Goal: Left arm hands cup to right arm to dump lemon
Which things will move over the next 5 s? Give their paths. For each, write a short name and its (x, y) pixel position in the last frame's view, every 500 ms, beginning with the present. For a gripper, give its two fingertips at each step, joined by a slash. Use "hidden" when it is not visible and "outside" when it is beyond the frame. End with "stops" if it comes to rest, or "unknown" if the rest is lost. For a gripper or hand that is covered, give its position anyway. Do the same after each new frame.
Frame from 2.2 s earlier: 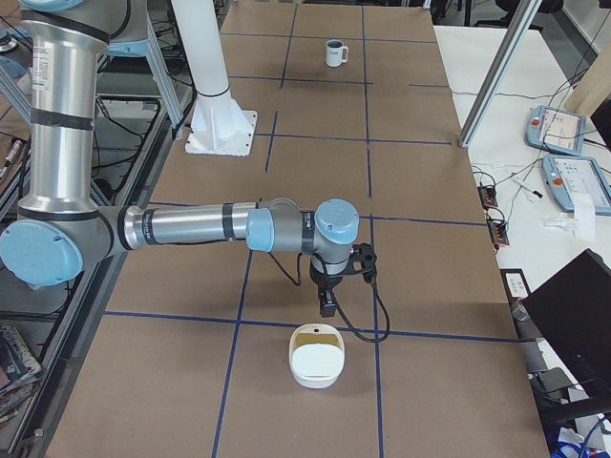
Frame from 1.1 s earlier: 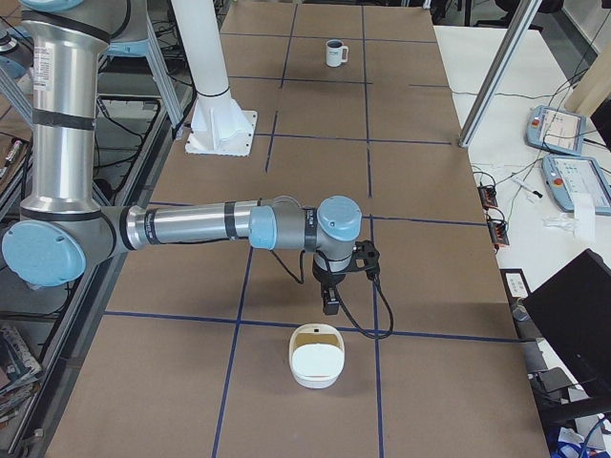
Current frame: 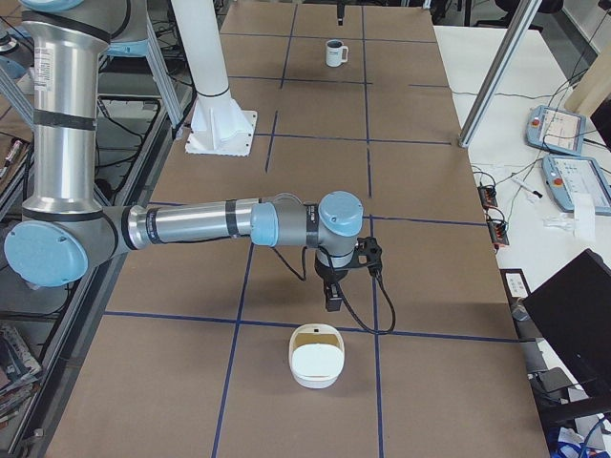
white mug: (335, 53) (335, 53) (336, 53) (338, 50) (341, 47) (349, 56) (357, 65) (359, 74) (358, 83) (357, 91) (357, 96)
robot's left gripper: (341, 20)/(340, 28) (337, 35)/(336, 44) (334, 40)/(333, 49) (335, 47)/(334, 49) (340, 41)/(340, 41) (356, 40)/(356, 40) (359, 53)/(359, 54) (353, 72)/(353, 72) (351, 79)/(351, 80) (351, 85)/(351, 86) (351, 90)/(352, 90)
robot's right gripper: (325, 274)/(330, 306) (325, 275)/(330, 307) (325, 275)/(330, 307) (325, 275)/(330, 307) (328, 274)/(333, 306) (343, 263)/(355, 292) (365, 231)/(385, 253) (360, 193)/(381, 208) (356, 156)/(376, 169) (349, 121)/(366, 132) (342, 108)/(357, 118)

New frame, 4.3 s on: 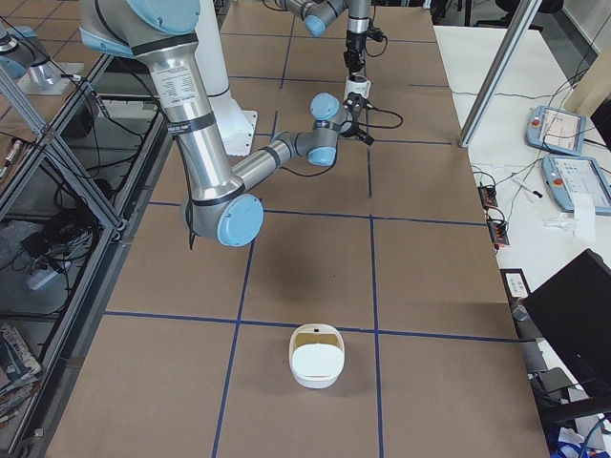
white mug: (357, 90) (357, 95) (356, 99) (352, 102) (349, 104) (349, 104) (349, 104) (348, 103) (355, 108) (361, 114) (364, 128)
robot's left gripper: (351, 83)/(351, 84) (351, 89)/(352, 89) (348, 93)/(349, 93) (341, 97)/(342, 98) (340, 98)/(341, 99) (341, 98)/(341, 98) (341, 98)/(341, 98) (338, 94)/(344, 98) (342, 77)/(354, 83) (350, 70)/(358, 77) (364, 50)/(363, 60)
robot's right gripper: (352, 131)/(370, 142) (344, 110)/(360, 120) (340, 107)/(355, 117) (339, 107)/(354, 117) (339, 108)/(354, 118) (338, 107)/(353, 117) (339, 107)/(353, 116) (339, 103)/(352, 112) (339, 105)/(352, 114) (346, 111)/(358, 121) (363, 128)/(373, 141)

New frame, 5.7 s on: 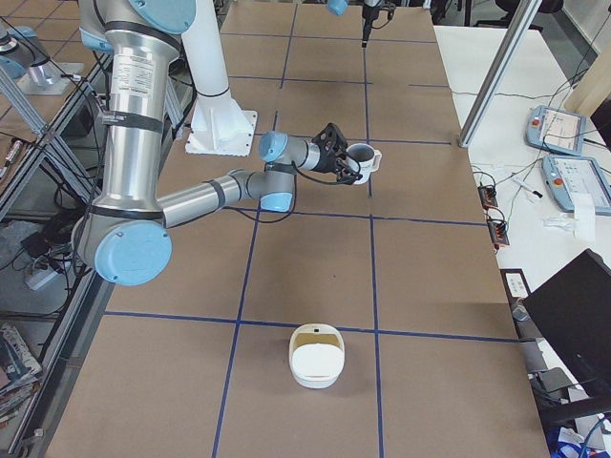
white mug: (361, 162) (350, 203) (340, 244) (333, 267) (330, 271) (327, 275) (325, 278) (324, 282) (324, 286) (325, 289) (326, 291)
robot's right gripper: (351, 160)/(361, 177) (342, 188)/(351, 208) (336, 238)/(345, 263) (315, 262)/(320, 290) (316, 264)/(316, 292) (323, 258)/(320, 283) (322, 261)/(319, 281) (322, 271)/(317, 283) (324, 278)/(319, 280) (323, 283)/(318, 280) (326, 286)/(320, 280)

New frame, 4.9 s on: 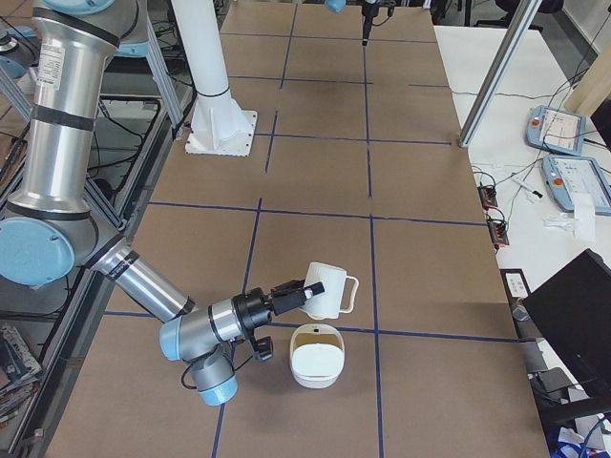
white mug: (326, 291) (329, 291) (333, 290) (331, 287) (324, 283) (319, 280) (324, 284) (336, 281) (369, 259) (401, 237) (412, 204)
robot's right gripper: (325, 286)/(320, 280) (329, 287)/(324, 278) (332, 287)/(326, 278) (331, 284)/(325, 278) (323, 268)/(321, 280) (311, 262)/(314, 285) (311, 265)/(317, 295) (323, 273)/(332, 304) (345, 257)/(357, 287) (384, 232)/(397, 258) (408, 201)/(421, 222)

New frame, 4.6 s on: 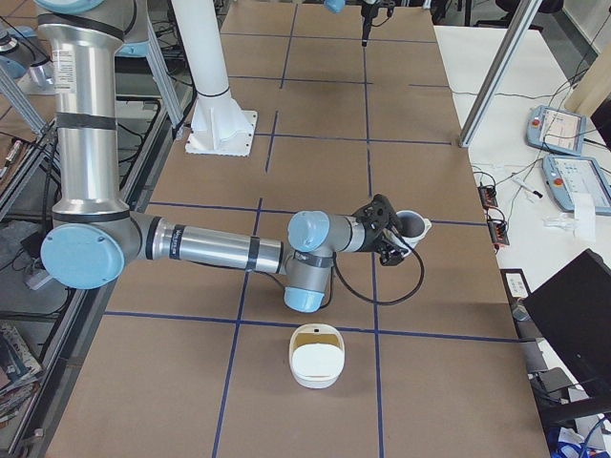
white mug: (409, 232) (413, 194) (400, 154) (382, 126) (369, 112) (366, 107) (365, 104) (365, 102) stops
robot's left gripper: (365, 40)/(363, 50) (365, 41)/(366, 51) (365, 48)/(368, 57) (366, 51)/(371, 61) (365, 57)/(371, 66) (358, 67)/(365, 76) (357, 73)/(365, 82) (358, 78)/(365, 88) (356, 82)/(363, 92) (356, 87)/(360, 94) (355, 91)/(358, 95)
robot's right gripper: (392, 225)/(406, 250) (407, 193)/(420, 213) (391, 148)/(402, 164) (367, 124)/(376, 136) (359, 113)/(368, 120) (359, 104)/(368, 111) (358, 104)/(367, 111) (357, 102)/(366, 109) stops

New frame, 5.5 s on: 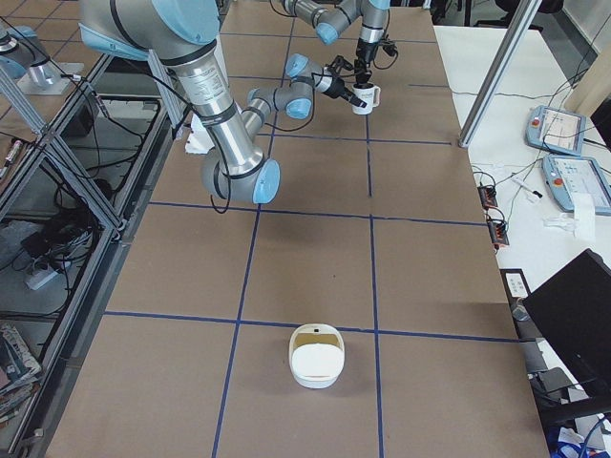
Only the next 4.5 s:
white mug: (364, 98) (364, 99) (365, 100) (366, 101) (377, 98) (389, 94) (389, 72) (371, 54) (356, 47) (343, 44)
robot's left gripper: (356, 93)/(357, 94) (356, 93)/(357, 94) (357, 93)/(357, 94) (359, 95)/(360, 96) (366, 96)/(367, 96) (381, 89)/(382, 90) (385, 69)/(386, 69) (371, 48)/(371, 49) (346, 42)/(346, 42) (341, 40)/(341, 41)
robot's right gripper: (357, 99)/(366, 106) (355, 97)/(366, 106) (355, 98)/(366, 107) (355, 99)/(366, 108) (353, 100)/(364, 108) (352, 98)/(363, 107) (361, 103)/(373, 114) (379, 133)/(389, 147) (387, 168)/(397, 187) (386, 189)/(397, 209)

